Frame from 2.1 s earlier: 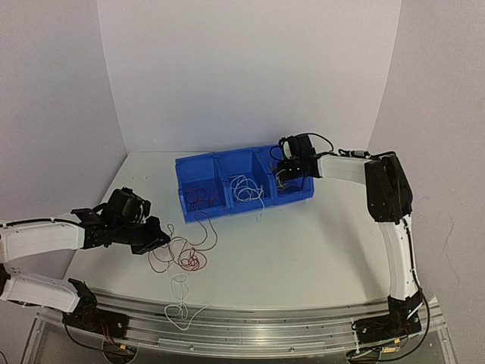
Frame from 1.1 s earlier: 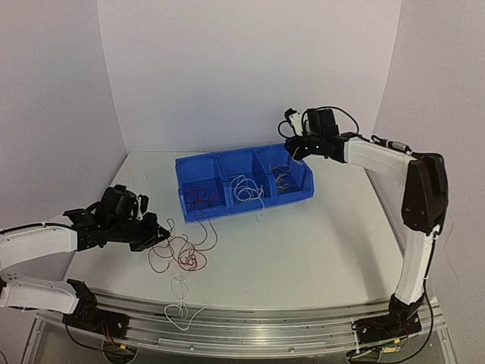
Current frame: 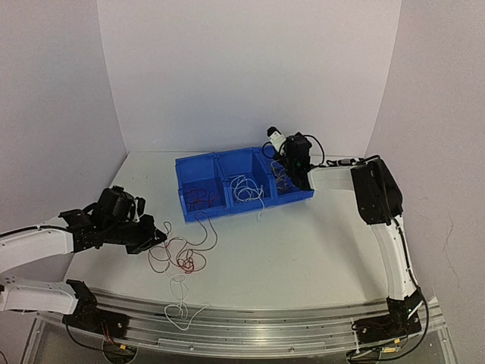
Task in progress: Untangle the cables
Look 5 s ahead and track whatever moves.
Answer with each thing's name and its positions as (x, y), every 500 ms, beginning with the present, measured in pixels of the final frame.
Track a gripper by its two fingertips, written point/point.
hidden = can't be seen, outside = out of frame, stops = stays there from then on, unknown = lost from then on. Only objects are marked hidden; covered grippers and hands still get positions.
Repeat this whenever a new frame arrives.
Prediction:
white cable: (180, 297) (180, 296) (180, 297) (180, 297) (182, 295) (187, 292) (194, 290) (209, 279) (242, 231) (265, 193) (277, 141)
red cable: (179, 256) (177, 256) (177, 258) (178, 258) (188, 255) (204, 257) (212, 260) (214, 262) (215, 263) (220, 263) (219, 265)
robot's left gripper: (164, 237)/(165, 237) (160, 235)/(160, 235) (163, 241)/(163, 241) (164, 240)/(164, 240) (174, 231)/(174, 231) (199, 233)/(200, 233) (204, 231)/(207, 230) (184, 234)/(203, 226) (194, 252)/(216, 252) (198, 245)/(225, 247) (201, 257)/(223, 259)
robot's right gripper: (285, 150)/(301, 135) (311, 118)/(331, 104) (320, 154)/(334, 136) (339, 162)/(357, 147) (270, 179)/(290, 175) (222, 244)/(236, 236) (221, 244)/(221, 244) (239, 219)/(240, 219) (262, 179)/(262, 179) (294, 107)/(294, 107) (293, 34)/(294, 34)

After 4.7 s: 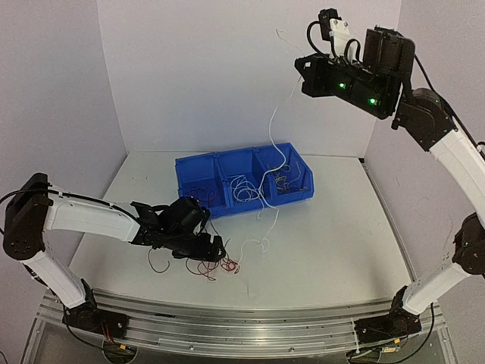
white cable: (270, 177) (284, 108) (233, 150) (259, 135) (266, 133) (255, 137) (238, 138) (230, 144) (236, 155) (241, 166) (242, 179)
red cable: (221, 265) (218, 266) (214, 268) (214, 268) (215, 267) (211, 266) (209, 267) (207, 267) (205, 268) stops
robot's left gripper: (197, 252)/(224, 254) (203, 259)/(215, 259) (213, 258)/(213, 258) (216, 258)/(217, 258) (207, 247)/(233, 245) (188, 240)/(217, 234) (180, 239)/(209, 233) (175, 242)/(203, 234) (167, 244)/(196, 237) (167, 244)/(197, 237) (160, 243)/(191, 233)
robot's right gripper: (296, 63)/(297, 63) (291, 21)/(292, 21) (229, 48)/(229, 48) (279, 37)/(280, 37) (259, 60)/(259, 60) (247, 55)/(247, 55) (249, 37)/(249, 37) (249, 44)/(249, 44) (254, 51)/(254, 51) (247, 109)/(247, 109) (255, 164)/(255, 164)

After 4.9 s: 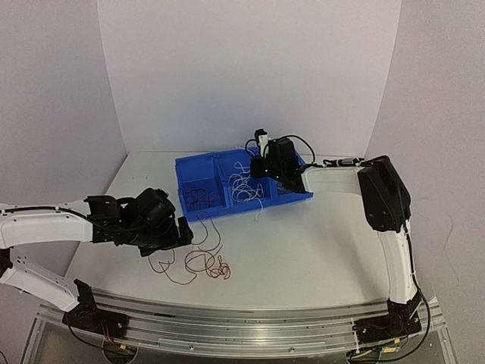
red cable: (203, 268) (203, 269) (203, 270) (203, 270) (203, 271) (224, 224) (237, 188) (226, 179) (214, 170) (215, 189) (216, 198)
robot's left gripper: (161, 244)/(191, 235) (154, 242)/(185, 232) (157, 247)/(188, 239) (155, 255)/(186, 244) (155, 257)/(185, 245) (157, 255)/(186, 245) (183, 220)/(203, 218) (174, 222)/(203, 216) (146, 250)/(175, 237) (163, 204)/(187, 192) (203, 182)/(216, 184)
robot's right gripper: (253, 160)/(253, 160) (253, 172)/(260, 171) (253, 158)/(272, 156) (203, 264)/(217, 259) (201, 261)/(209, 259) (203, 250)/(203, 250) (265, 153)/(265, 153) (284, 143)/(284, 143) (224, 134)/(224, 134) (221, 166)/(222, 166) (221, 174)/(221, 174)

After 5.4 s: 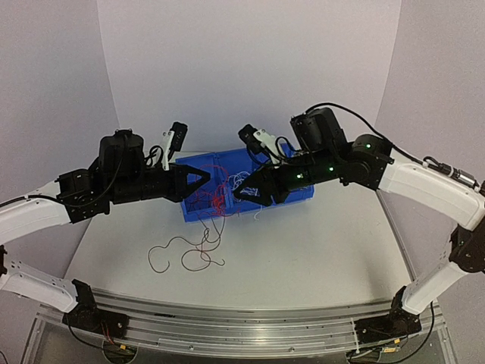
red cable: (216, 206) (216, 203) (214, 206) (209, 179) (208, 174) (204, 174) (198, 143) (193, 123) (193, 138) (199, 163) (200, 183)
robot's left gripper: (208, 176)/(209, 176) (213, 177)/(213, 177) (200, 176)/(200, 176) (135, 175)/(135, 175) (113, 172)/(113, 172) (167, 138)/(167, 138) (178, 56)/(178, 56) (172, 25)/(172, 25) (175, 46)/(175, 46) (184, 123)/(184, 123) (202, 157)/(202, 157)
robot's right gripper: (235, 194)/(245, 184) (240, 229)/(239, 204) (238, 211)/(238, 210) (358, 168)/(358, 168) (367, 180)/(368, 180) (273, 187)/(287, 188) (294, 201)/(311, 200) (315, 203)/(336, 200) (318, 207)/(340, 204) (324, 212)/(347, 209) (324, 218)/(347, 216)

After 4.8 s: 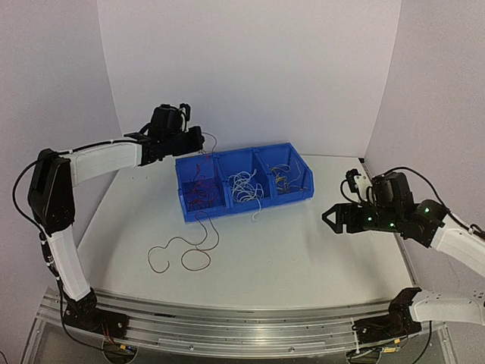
red cable: (201, 180) (198, 189) stops
robot's left gripper: (201, 140)/(201, 140) (189, 175)/(190, 174) (190, 156)/(220, 152) (151, 223)/(182, 221) (154, 253)/(184, 249) (185, 247)/(211, 244) (208, 253)/(215, 254) (211, 236)/(211, 236) (198, 171)/(218, 169) (171, 232)/(202, 230) (185, 229)/(212, 223)
robot's right gripper: (324, 216)/(347, 214) (331, 219)/(354, 218) (334, 220)/(357, 220) (332, 224)/(355, 224) (328, 230)/(351, 228) (335, 232)/(356, 229) (336, 233)/(358, 229) (338, 233)/(360, 228) (340, 235)/(362, 229) stops

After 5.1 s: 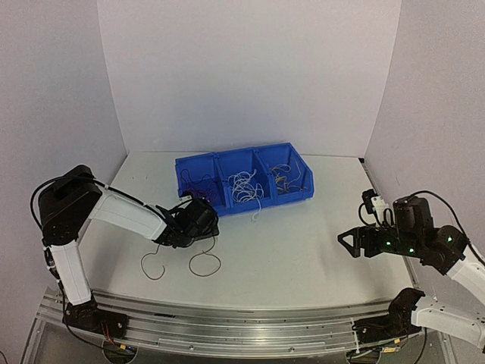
red cable: (187, 250) (187, 250) (183, 252) (199, 222) (209, 190) (193, 170) (198, 147) (194, 165) (198, 189) (201, 196) (204, 198)
robot's left gripper: (186, 229)/(211, 222) (189, 229)/(206, 224) (194, 227)/(194, 227) (205, 214)/(205, 214) (200, 121)/(201, 121) (198, 124)/(198, 124) (205, 98)/(206, 97) (200, 114)/(200, 113) (201, 165)/(202, 165) (204, 166)/(222, 162) (162, 149)/(191, 138)
robot's right gripper: (339, 238)/(361, 231) (340, 237)/(362, 231) (341, 237)/(363, 231) (338, 240)/(359, 233) (342, 236)/(365, 229) (344, 235)/(368, 229) (345, 235)/(370, 228) (346, 235)/(371, 227) (346, 235)/(371, 228) (344, 235)/(369, 228) (350, 226)/(379, 223)

